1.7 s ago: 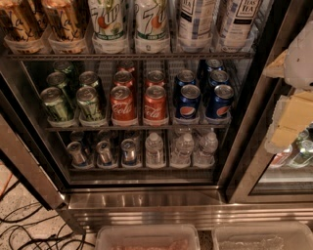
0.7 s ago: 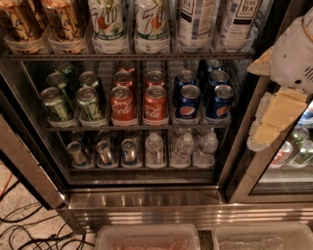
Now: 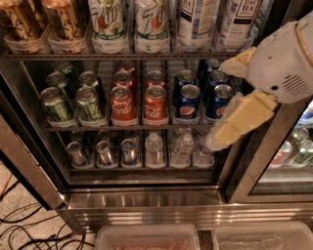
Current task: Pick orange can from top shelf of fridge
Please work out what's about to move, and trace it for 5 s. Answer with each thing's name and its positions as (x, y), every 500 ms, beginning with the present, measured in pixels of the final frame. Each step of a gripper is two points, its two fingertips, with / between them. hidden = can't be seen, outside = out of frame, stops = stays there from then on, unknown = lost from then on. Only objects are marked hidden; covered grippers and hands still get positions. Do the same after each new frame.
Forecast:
robot gripper: (209, 145)/(221, 66) (177, 141)/(201, 65) (144, 136)/(180, 63) (130, 137)/(173, 65) (104, 133)/(156, 66) (89, 115)/(150, 58) (79, 96)/(146, 43) (66, 87)/(139, 34) (48, 86)/(129, 37) (28, 88)/(116, 43) (24, 85)/(113, 50)

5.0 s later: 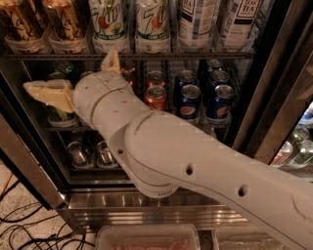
robot gripper: (24, 85)/(113, 50) (26, 85)/(116, 47) (31, 80)/(116, 44) (38, 74)/(115, 39) (45, 67)/(115, 35) (48, 65)/(111, 36) (51, 63)/(108, 37) (54, 60)/(103, 37) (53, 56)/(99, 35) (49, 54)/(100, 32) (45, 50)/(98, 28)

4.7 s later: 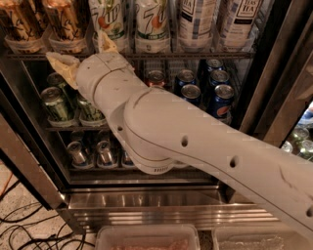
robot gripper: (47, 54)/(101, 31) (44, 48)/(96, 26) (42, 42)/(91, 22) (41, 36)/(88, 17) (42, 31)/(86, 13) (41, 29)/(85, 12) (40, 29)/(84, 11) (36, 30)/(83, 12) (29, 32)/(84, 14) (25, 32)/(84, 14) (31, 29)/(83, 14)

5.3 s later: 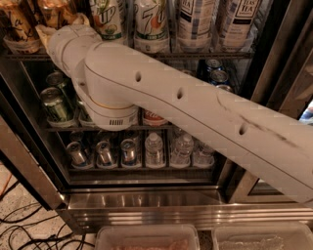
orange La Croix can: (62, 21) (62, 21) (62, 21) (62, 21) (61, 19) (59, 16) (57, 13) (55, 11) (52, 11) (47, 11) (39, 16)
robot gripper: (37, 26)/(81, 14) (39, 25)/(80, 14) (39, 25)/(80, 14) (40, 24)/(80, 13) (39, 22)/(80, 11) (37, 19)/(79, 8) (34, 16)/(77, 4) (32, 14)/(75, 1) (27, 14)/(72, 0) (21, 13)/(68, 0) (13, 20)/(59, 1)

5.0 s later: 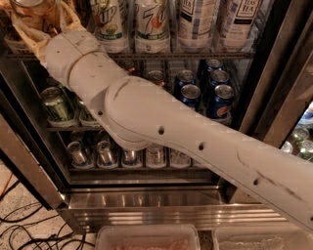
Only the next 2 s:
orange La Croix can: (39, 16) (38, 23) (46, 33) (61, 48) (80, 67)
robot gripper: (13, 20)/(59, 1) (12, 35)/(57, 11) (22, 48)/(64, 23) (39, 64)/(79, 37) (59, 85)/(98, 58)

